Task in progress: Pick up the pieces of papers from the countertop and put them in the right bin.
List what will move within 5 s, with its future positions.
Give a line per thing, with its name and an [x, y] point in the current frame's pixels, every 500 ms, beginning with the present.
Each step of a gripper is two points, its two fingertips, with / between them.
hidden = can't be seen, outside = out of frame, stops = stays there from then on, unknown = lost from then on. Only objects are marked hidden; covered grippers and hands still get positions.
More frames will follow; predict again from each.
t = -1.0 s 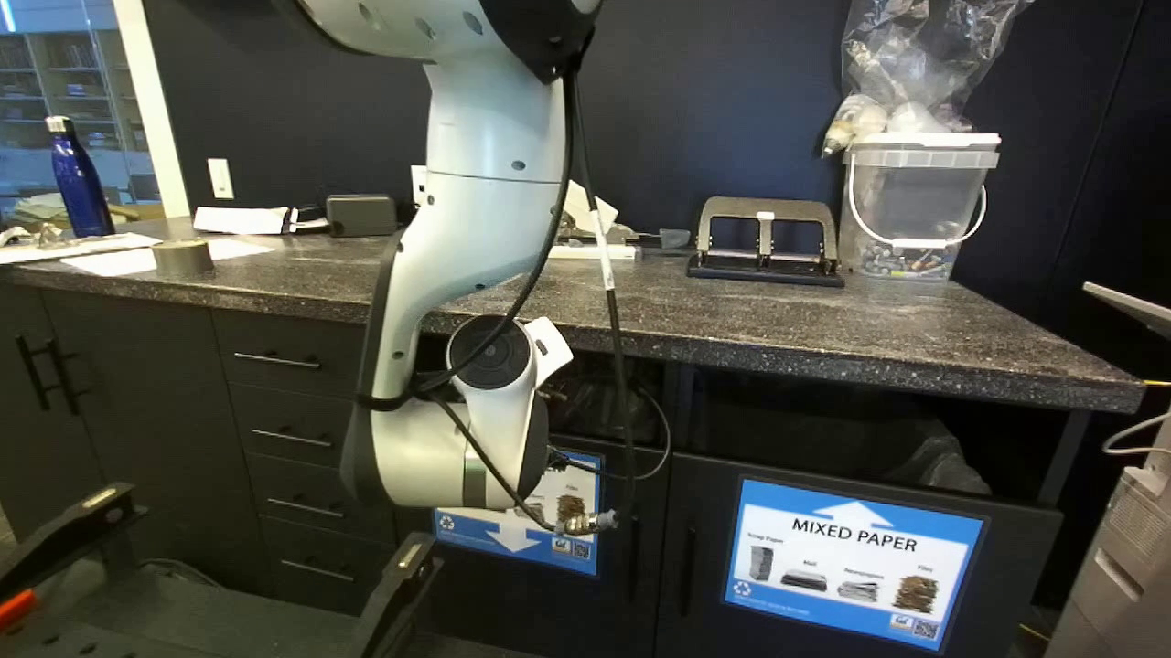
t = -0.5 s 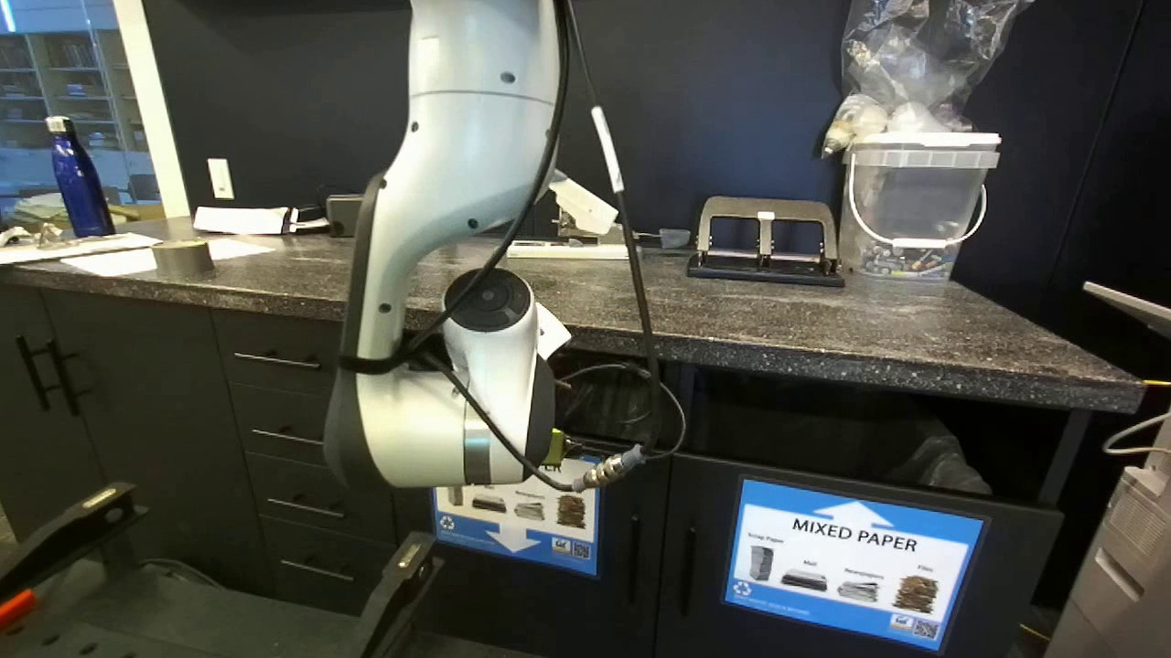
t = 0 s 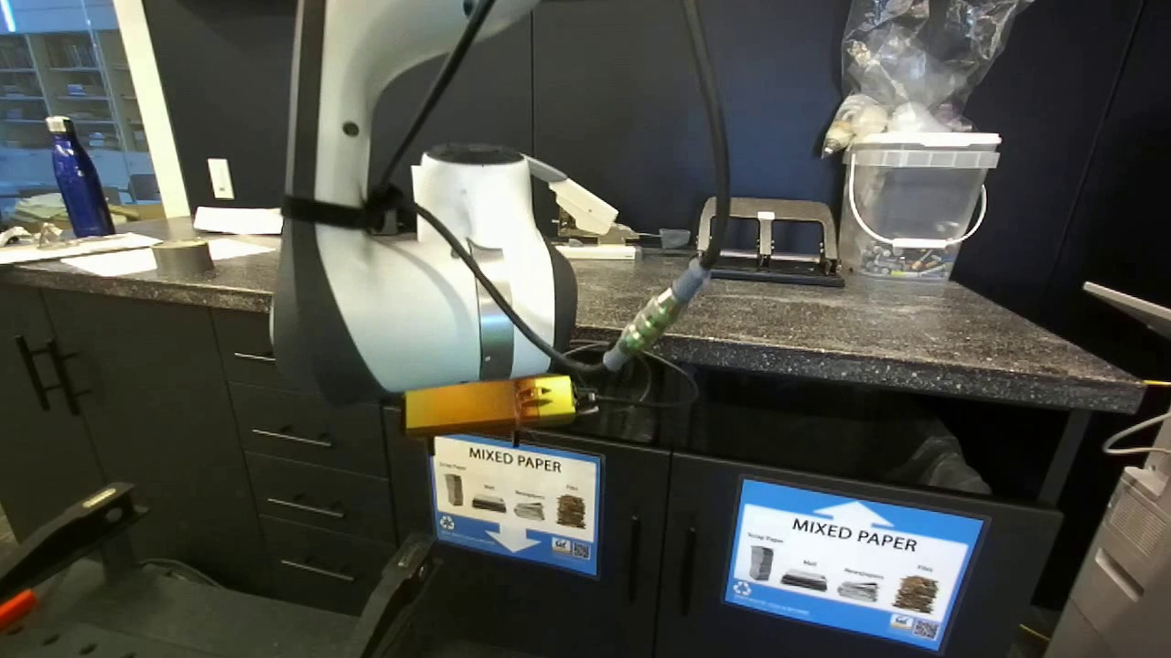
gripper: [509, 439]/[434, 448] [427, 473]/[323, 490] [431, 464]/[329, 479] [451, 403]/[358, 408] [485, 317]/[403, 319] [528, 216]/[457, 223] [554, 116]/[489, 132] [558, 51]/[482, 73] outside outside outside

